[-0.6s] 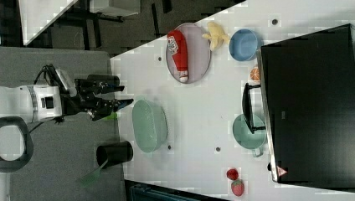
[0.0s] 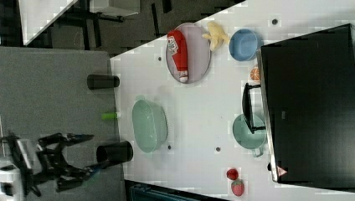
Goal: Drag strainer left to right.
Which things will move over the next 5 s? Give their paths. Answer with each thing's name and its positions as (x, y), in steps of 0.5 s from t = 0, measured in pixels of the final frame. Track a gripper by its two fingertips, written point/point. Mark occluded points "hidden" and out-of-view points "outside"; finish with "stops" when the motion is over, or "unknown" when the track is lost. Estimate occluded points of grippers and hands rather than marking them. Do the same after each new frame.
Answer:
green oval strainer: (149, 125) (149, 125) (149, 125) (149, 125) (150, 125) (151, 124) (152, 124) (160, 123) (168, 122) (181, 121) (193, 120)
robot gripper: (94, 137)/(109, 163) (107, 133)/(118, 156) (121, 129)/(128, 150) (135, 125)/(137, 144) (143, 120)/(144, 140) (150, 115)/(152, 137) (158, 111)/(159, 134) (166, 110)/(168, 133) (175, 109)/(176, 133) (187, 107)/(189, 132) (201, 106)/(202, 132)

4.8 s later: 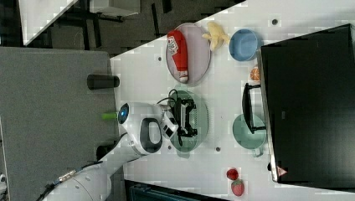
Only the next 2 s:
green oval strainer: (189, 120) (199, 120) (209, 119) (213, 119) (213, 119)
robot gripper: (196, 106)/(197, 132) (208, 105)/(209, 132) (219, 104)/(221, 132) (210, 104)/(213, 131) (187, 104)/(193, 130)

